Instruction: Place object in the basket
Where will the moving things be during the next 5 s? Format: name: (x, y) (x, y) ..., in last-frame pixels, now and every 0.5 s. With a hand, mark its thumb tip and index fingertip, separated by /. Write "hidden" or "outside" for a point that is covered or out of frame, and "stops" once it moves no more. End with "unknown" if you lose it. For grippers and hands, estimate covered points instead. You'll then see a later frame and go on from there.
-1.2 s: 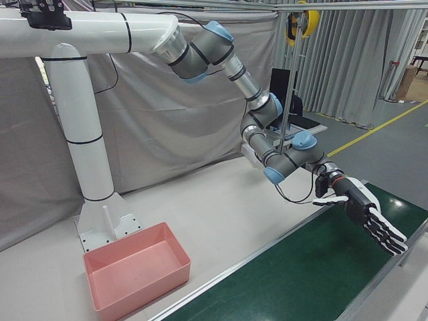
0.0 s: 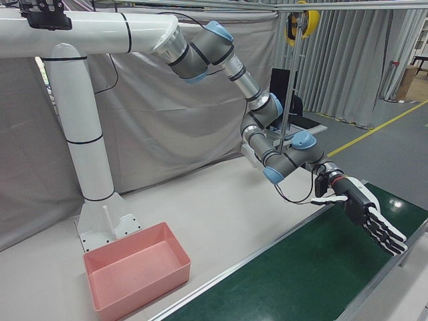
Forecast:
yellow-capped drink bottle: hidden hidden hidden hidden hidden hidden hidden hidden (193, 320) (216, 314) (245, 306)
five-fingered robot hand: (312, 201)/(405, 240) (309, 202)/(402, 242) (308, 202)/(400, 243) (307, 202)/(400, 243) (307, 202)/(399, 243) (307, 203)/(400, 244) (308, 205)/(401, 246) (309, 207)/(402, 248) (303, 213)/(394, 255) (289, 219)/(379, 263) (275, 225)/(362, 271)

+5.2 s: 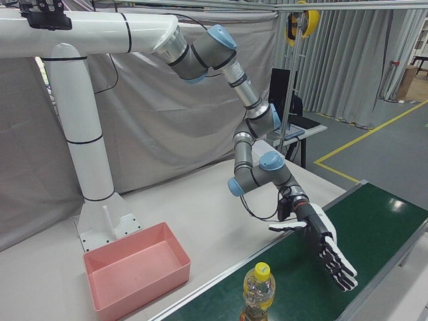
yellow-capped drink bottle: (257, 302) (280, 285) (292, 270) (301, 257) (285, 243) (261, 230) (214, 226) (168, 223) (154, 222) (138, 228) (119, 252)
five-fingered robot hand: (269, 227)/(356, 274) (263, 235)/(352, 297) (271, 241)/(331, 281) (283, 247)/(305, 255) (267, 235)/(282, 238) (243, 221)/(254, 225) (197, 217)/(204, 225) (152, 213)/(153, 225) (139, 211)/(137, 226) (129, 207)/(125, 229) (125, 198)/(122, 240)

